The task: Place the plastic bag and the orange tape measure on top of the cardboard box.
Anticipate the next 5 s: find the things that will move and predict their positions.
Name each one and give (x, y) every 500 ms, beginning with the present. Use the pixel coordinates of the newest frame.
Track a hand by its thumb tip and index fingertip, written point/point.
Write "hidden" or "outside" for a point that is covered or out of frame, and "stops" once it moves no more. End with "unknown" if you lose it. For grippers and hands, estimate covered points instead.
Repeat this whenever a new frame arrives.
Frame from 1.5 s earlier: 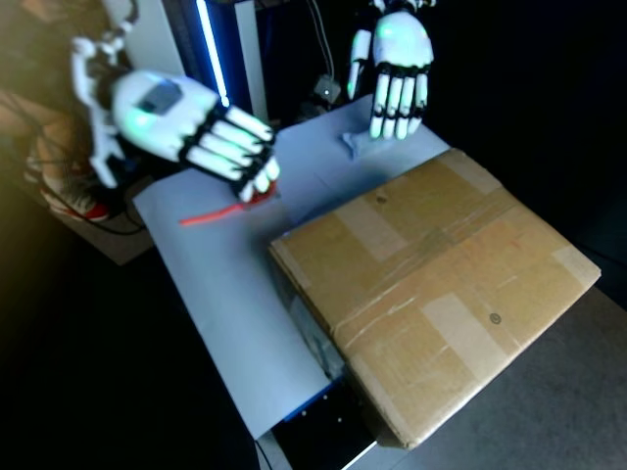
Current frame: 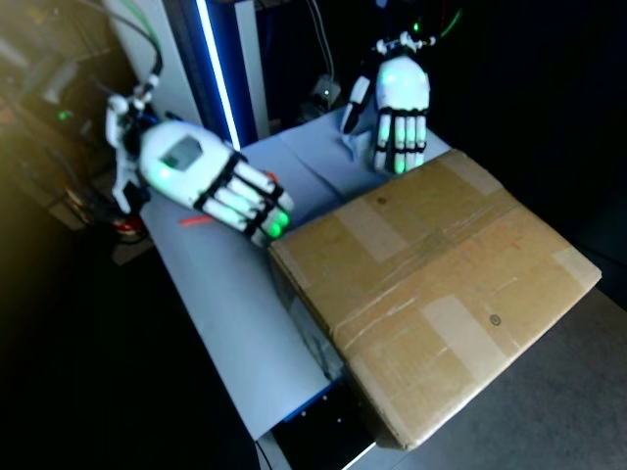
orange tape measure: (257, 191) (255, 192) (253, 192) (254, 189) (260, 181) (266, 172) (274, 162) (301, 160) (366, 177) (383, 217) (388, 243)
white plastic bag: (370, 144) (373, 144) (376, 143) (384, 138) (398, 125) (413, 112) (420, 120) (431, 141) (458, 159) (470, 193) (474, 199)
left robot hand: (249, 190)/(288, 208) (249, 193)/(282, 209) (249, 195)/(275, 211) (251, 192)/(275, 206) (256, 180)/(285, 188) (261, 167)/(294, 171) (264, 158)/(305, 162) (287, 157)/(335, 164) (355, 169)/(407, 180) (372, 205)/(421, 227) (380, 226)/(432, 245)
right robot hand: (345, 131)/(379, 169) (357, 135)/(383, 168) (368, 138)/(386, 166) (381, 134)/(393, 158) (394, 120)/(404, 141) (407, 106)/(416, 123) (416, 110)/(422, 131) (427, 126)/(434, 152) (452, 140)/(466, 169) (462, 170)/(476, 206) (464, 174)/(476, 216)

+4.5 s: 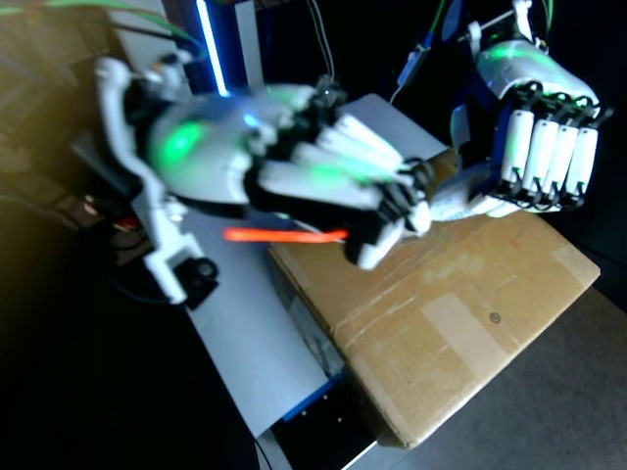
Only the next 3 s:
orange tape measure: (383, 217) (388, 243) (389, 247) stops
white plastic bag: (470, 193) (474, 199) (470, 205) (484, 223) (498, 241) (504, 249) (504, 249)
left robot hand: (372, 205)/(421, 227) (380, 226)/(432, 245) (377, 224)/(429, 251) (415, 178)/(431, 211) (453, 131)/(433, 172) outside outside
right robot hand: (462, 170)/(476, 206) (464, 174)/(476, 216) (458, 173)/(474, 222) (478, 125)/(516, 175) (499, 76)/(557, 127) outside outside

